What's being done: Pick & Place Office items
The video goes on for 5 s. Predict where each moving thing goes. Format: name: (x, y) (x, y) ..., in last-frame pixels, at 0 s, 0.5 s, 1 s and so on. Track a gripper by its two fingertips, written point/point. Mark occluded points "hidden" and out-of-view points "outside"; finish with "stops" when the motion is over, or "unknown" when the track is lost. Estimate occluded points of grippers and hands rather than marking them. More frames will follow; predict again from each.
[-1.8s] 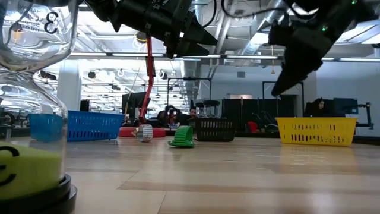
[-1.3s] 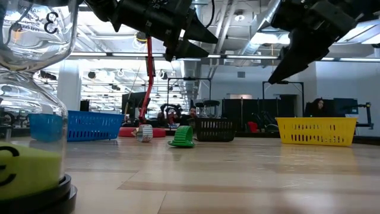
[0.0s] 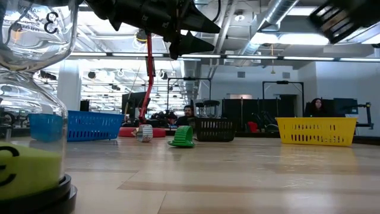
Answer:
small red block: hidden hidden hidden hidden hidden hidden hidden hidden hidden (330, 26) (312, 25)
robot's left gripper: (215, 47)/(220, 30) (215, 47)/(220, 29) (215, 47)/(220, 29) (215, 47)/(220, 29) (216, 44)/(221, 24) (216, 44)/(221, 25) (216, 43)/(221, 25) (216, 43)/(221, 25) (216, 44)/(221, 25) (216, 44)/(221, 25) (219, 37)/(223, 17)
robot's right gripper: outside/(377, 2) outside outside outside outside outside outside outside outside outside/(357, 57) (309, 27)/(303, 25)

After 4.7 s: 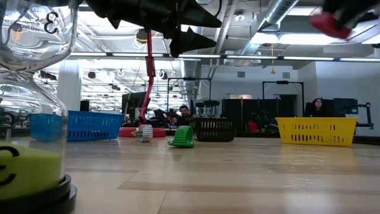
small red block: (330, 26) (300, 31) (269, 48) (238, 64) (220, 74) stops
robot's left gripper: (217, 43)/(221, 24) (221, 29)/(225, 7) (214, 46)/(225, 29) (214, 70)/(227, 57) (211, 76)/(223, 65) (214, 73)/(220, 68) stops
robot's right gripper: (333, 28)/(320, 26) (290, 38)/(289, 37) (245, 61)/(247, 54) (219, 78)/(220, 69) (217, 78)/(218, 69) (217, 78)/(218, 70) (217, 78)/(219, 70) (217, 79)/(219, 70) (217, 79)/(219, 70) (217, 79)/(219, 69) (217, 80)/(220, 66)

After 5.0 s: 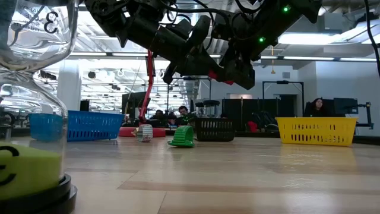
small red block: (220, 74) (215, 85) (187, 94) (145, 102) (103, 110) hidden hidden hidden hidden hidden hidden
robot's left gripper: (215, 73)/(219, 69) (209, 83)/(213, 80) (192, 75)/(195, 73) (135, 78)/(138, 77) (91, 106)/(94, 104) (80, 119)/(84, 118) (88, 115)/(93, 112) (96, 109)/(101, 105) (121, 82)/(125, 76) (125, 75)/(127, 69) (125, 75)/(127, 69)
robot's right gripper: (217, 80)/(220, 66) (218, 80)/(220, 65) (225, 86)/(227, 71) (220, 91)/(222, 78) (216, 92)/(218, 80) (214, 92)/(217, 80) (214, 93)/(216, 81) (214, 93)/(216, 81) (214, 93)/(216, 81) (196, 89)/(196, 84) (190, 69)/(184, 73)

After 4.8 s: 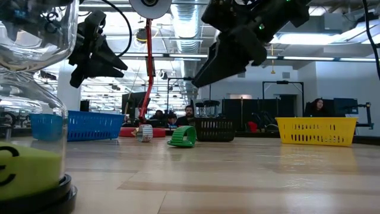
robot's left gripper: (125, 75)/(127, 69) (125, 75)/(128, 69) (139, 24)/(138, 14) outside outside outside outside outside outside outside outside
robot's right gripper: (195, 85)/(192, 83) (192, 64)/(184, 70) (206, 80)/(195, 84) (205, 81)/(195, 85) (221, 102)/(211, 103) (275, 73)/(257, 80) (314, 41)/(288, 53) (305, 44)/(282, 57) (300, 54)/(278, 64) stops

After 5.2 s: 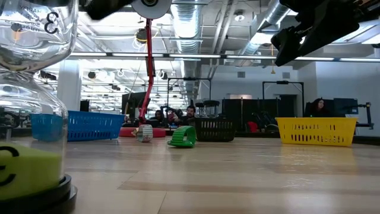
hourglass with yellow-green sand: (25, 89) (23, 86) (14, 87) (7, 89) (7, 89) (7, 89) (7, 89) (11, 89) (73, 60) (173, 12) (213, 71)
robot's left gripper: outside (82, 2)/outside outside outside outside outside (71, 31)/outside (79, 31)/outside (100, 27)/outside outside (221, 52)/(223, 40)
robot's right gripper: (299, 54)/(277, 64) (298, 54)/(277, 64) (298, 53)/(277, 63) (296, 51)/(274, 60) (296, 51)/(274, 60) (296, 51)/(274, 60) (296, 51)/(274, 60) (296, 51)/(274, 60) (296, 51)/(274, 60) (294, 49)/(273, 59) (293, 47)/(271, 57)

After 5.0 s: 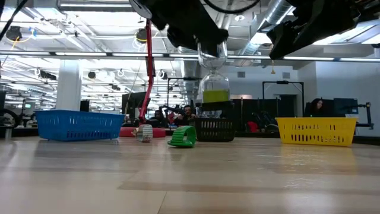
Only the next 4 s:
hourglass with yellow-green sand: (213, 71) (208, 108) (214, 113) (220, 117) stops
robot's left gripper: (221, 52)/(223, 40) (215, 91)/(218, 85) (209, 103)/(212, 99) (213, 99)/(218, 93) (209, 39)/(213, 22) (183, 19)/(182, 1) (163, 37)/(159, 22) (163, 35)/(159, 19) (165, 32)/(160, 16)
robot's right gripper: (293, 47)/(271, 57) (291, 45)/(269, 55) (291, 45)/(269, 55) (291, 45)/(269, 55) (277, 26)/(258, 39) (221, 45)/(215, 57) (209, 72)/(205, 79) stops

